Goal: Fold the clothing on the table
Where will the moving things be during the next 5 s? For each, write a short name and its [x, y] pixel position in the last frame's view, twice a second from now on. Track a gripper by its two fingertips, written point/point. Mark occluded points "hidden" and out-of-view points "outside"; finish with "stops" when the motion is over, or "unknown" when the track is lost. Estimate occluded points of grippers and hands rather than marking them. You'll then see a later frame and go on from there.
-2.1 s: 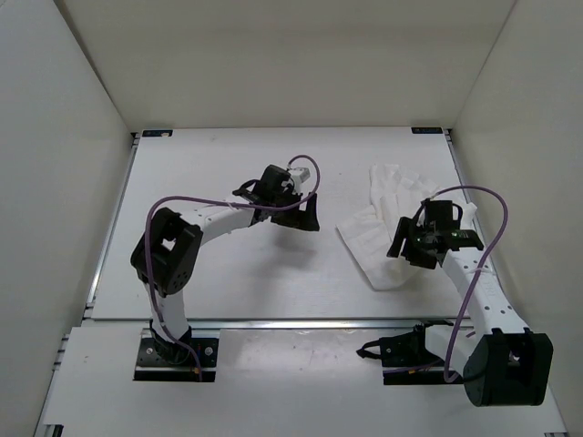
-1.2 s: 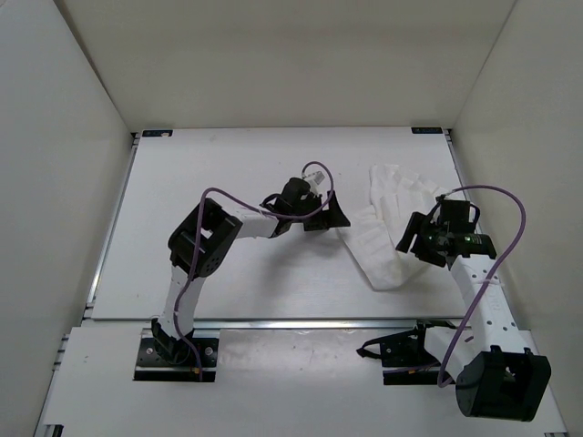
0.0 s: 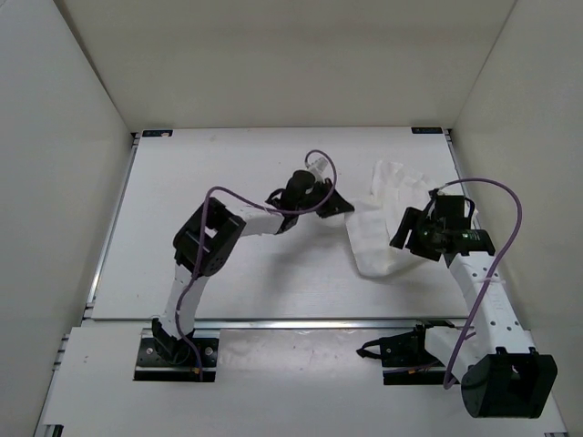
white pleated skirt: [403, 219] [278, 143] [268, 166] [304, 242] [304, 240] [305, 240] [311, 240] [317, 240] stops
robot's left gripper: [352, 207]/[352, 207] [246, 62]/[246, 62] [336, 206]/[336, 206] [328, 216]/[350, 220] [274, 217]/[296, 215] [270, 224]/[292, 222] [275, 230]/[295, 228] [304, 243]/[326, 249] [336, 258]/[357, 275] [341, 259]/[362, 278] [350, 263]/[353, 266]
robot's right gripper: [393, 243]/[414, 251] [397, 226]/[419, 233] [403, 222]/[425, 231] [381, 235]/[404, 241] [345, 231]/[369, 228] [341, 237]/[360, 230] [353, 234]/[356, 234] [396, 238]/[399, 238] [400, 244]/[403, 244] stops

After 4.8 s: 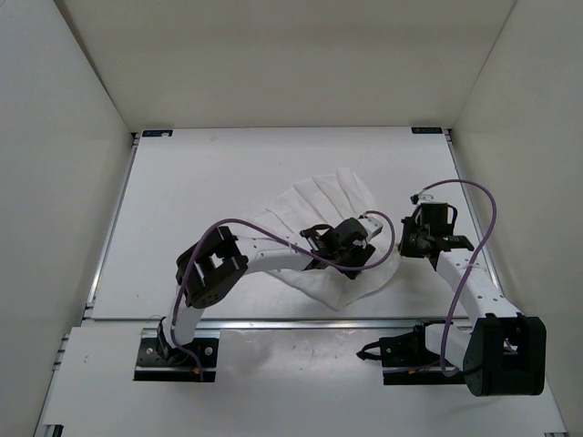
white pleated skirt: [322, 240] [321, 240] [290, 211] [240, 182] [232, 230] [231, 236] [227, 238] [228, 239] [233, 236] [260, 231] [288, 243]
robot's left gripper: [346, 260]/[360, 271] [348, 263]/[348, 263] [306, 155]/[307, 155] [247, 148]/[247, 148] [257, 192]/[257, 192] [257, 205]/[257, 205] [251, 240]/[252, 240] [252, 249]/[252, 249] [248, 251]/[249, 251] [254, 251]/[254, 251] [252, 293]/[252, 293]
robot's right gripper: [400, 248]/[403, 248] [400, 248]/[403, 249] [399, 182]/[402, 182] [401, 157]/[405, 158] [317, 229]/[330, 226] [306, 212]/[321, 211] [292, 226]/[305, 223] [293, 225]/[305, 221] [297, 228]/[299, 227] [347, 202]/[349, 202] [356, 259]/[358, 260]

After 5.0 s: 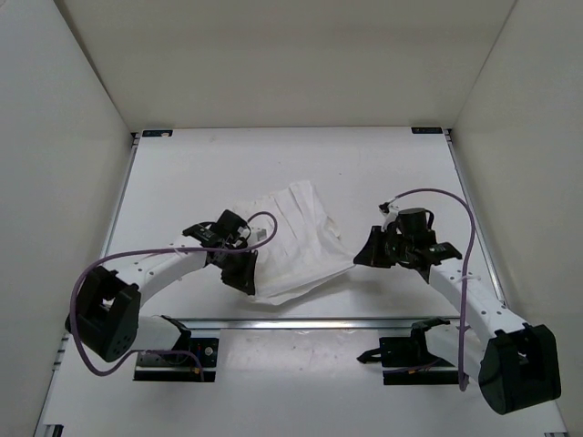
white pleated skirt: [288, 245] [296, 177] [278, 171] [244, 218] [242, 221] [241, 222] [242, 223] [281, 230] [295, 220] [317, 210] [327, 206]
robot's left gripper: [252, 293]/[252, 293] [261, 143]/[261, 143] [242, 178]/[242, 178] [243, 256]/[243, 256] [237, 269]/[238, 269] [237, 270]/[237, 270] [225, 270]/[249, 267] [226, 274]/[251, 266] [240, 270]/[247, 268] [262, 226]/[274, 223] [253, 235]/[272, 230]
robot's right gripper: [356, 259]/[358, 260] [363, 132]/[365, 132] [383, 205]/[385, 205] [347, 248]/[360, 248] [310, 221]/[325, 217] [308, 239]/[320, 235] [310, 240]/[312, 239] [347, 245]/[349, 246] [333, 264]/[335, 264] [344, 257]/[346, 257] [357, 252]/[359, 252]

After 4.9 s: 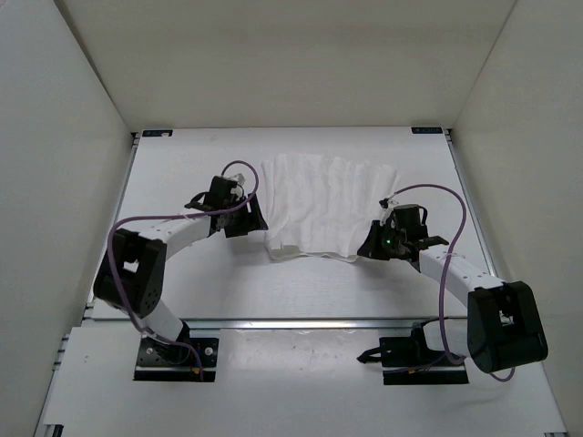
white pleated skirt: [327, 206] [326, 206] [323, 206] [321, 188] [318, 170] [312, 193] [316, 167] [317, 168] [308, 231] [318, 176] [315, 181]
robot's left gripper: [248, 233]/[267, 228] [264, 244]/[277, 241] [269, 248]/[269, 248] [255, 250]/[255, 250] [250, 102]/[250, 102] [251, 233]/[251, 233] [256, 175]/[256, 175] [245, 152]/[245, 152] [243, 249]/[243, 249] [257, 174]/[257, 174] [257, 184]/[257, 184]
robot's right gripper: [358, 252]/[360, 252] [356, 253]/[359, 254] [362, 248]/[365, 248] [360, 246]/[363, 247] [377, 115]/[379, 115] [365, 249]/[367, 249] [370, 181]/[372, 182] [377, 175]/[380, 174] [360, 266]/[362, 266] [361, 186]/[363, 186] [369, 201]/[371, 201]

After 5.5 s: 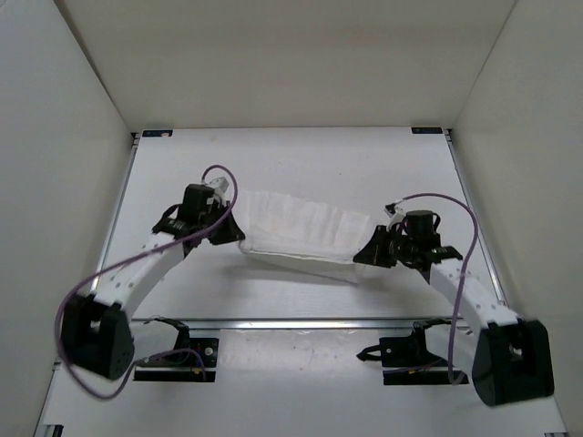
white pleated skirt: [302, 236] [305, 242] [304, 250] [304, 257] [304, 252] [304, 245] [304, 237] [302, 234] [302, 231] [309, 225] [317, 219]
robot's left gripper: [243, 235]/[243, 235] [270, 159]/[270, 159] [261, 226]/[261, 226] [248, 240]/[248, 240] [246, 209]/[262, 204] [263, 202]/[263, 202] [246, 235]/[258, 235] [240, 244]/[248, 243] [256, 244]/[256, 244] [299, 226]/[299, 226] [305, 229]/[305, 229]
robot's right gripper: [354, 258]/[356, 258] [363, 161]/[365, 162] [354, 238]/[356, 238] [359, 258]/[361, 259] [352, 224]/[363, 227] [351, 213]/[371, 215] [354, 243]/[378, 246] [353, 244]/[368, 245] [355, 222]/[358, 222] [319, 202]/[321, 201] [295, 213]/[298, 213]

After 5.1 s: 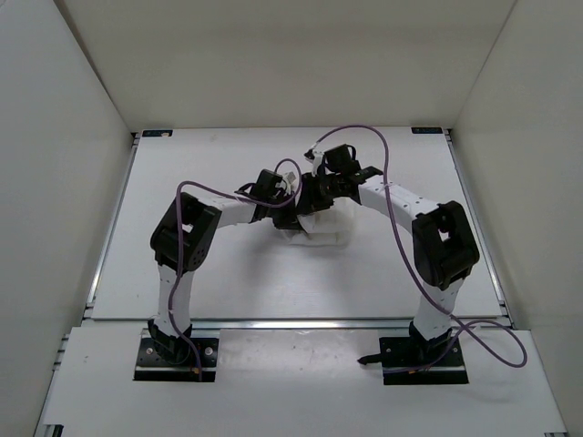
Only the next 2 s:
robot's left gripper: [305, 229]/[305, 229] [279, 208]/[292, 203] [296, 200]/[296, 200] [296, 240]/[296, 240] [279, 240]/[286, 239]
robot's right gripper: [294, 213]/[299, 212] [314, 179]/[329, 177] [332, 220]/[334, 220] [305, 232]/[307, 232] [332, 190]/[360, 191]

